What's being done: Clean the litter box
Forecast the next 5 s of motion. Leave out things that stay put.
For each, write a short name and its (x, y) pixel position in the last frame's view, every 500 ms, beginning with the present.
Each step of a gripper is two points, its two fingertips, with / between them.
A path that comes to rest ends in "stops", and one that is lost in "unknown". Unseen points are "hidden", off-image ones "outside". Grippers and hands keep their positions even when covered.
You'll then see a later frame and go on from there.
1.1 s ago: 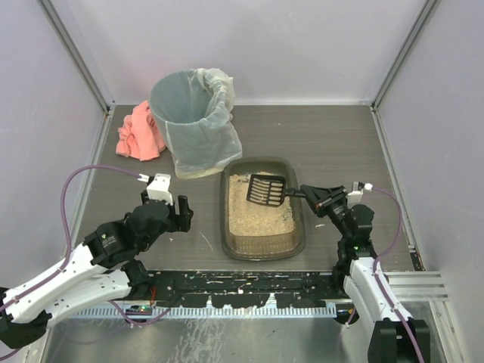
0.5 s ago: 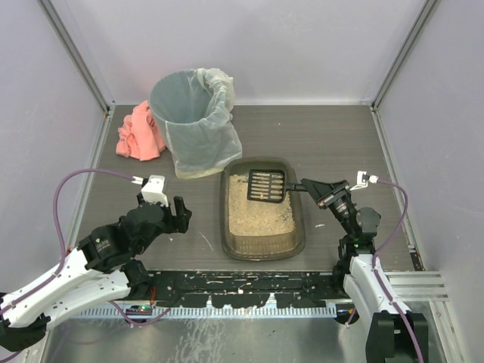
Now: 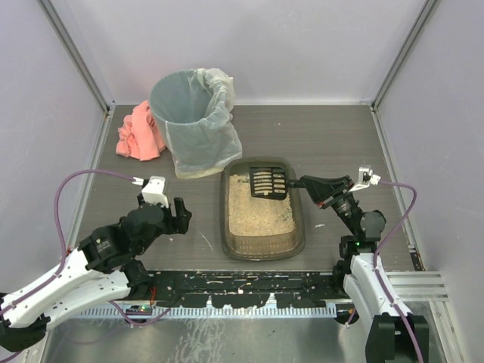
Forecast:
black slotted litter scoop: (279, 184) (292, 164) (280, 135) (237, 98) (209, 78) (199, 93) (260, 111) (272, 188) (271, 198) (269, 205) (267, 211)
small beige litter clump: (266, 194) (274, 173) (260, 144) (219, 107) (200, 87) hidden hidden hidden hidden hidden hidden
robot's left gripper: (168, 210)/(190, 213) (170, 212)/(192, 215) (168, 217)/(191, 220) (167, 217)/(190, 220) (168, 218)/(191, 221) (168, 218)/(191, 221) (166, 219)/(192, 221) (159, 219)/(186, 219) (155, 215)/(183, 215) (150, 214)/(179, 213) (147, 210)/(177, 209)
robot's right gripper: (303, 176)/(304, 175) (317, 158)/(318, 159) (309, 130)/(309, 132) (259, 98)/(260, 101) (217, 68)/(221, 67) (190, 81)/(194, 78) (283, 108)/(288, 107) (288, 178)/(292, 179) (278, 188)/(294, 192) (319, 182)/(343, 188) (337, 187)/(362, 198)

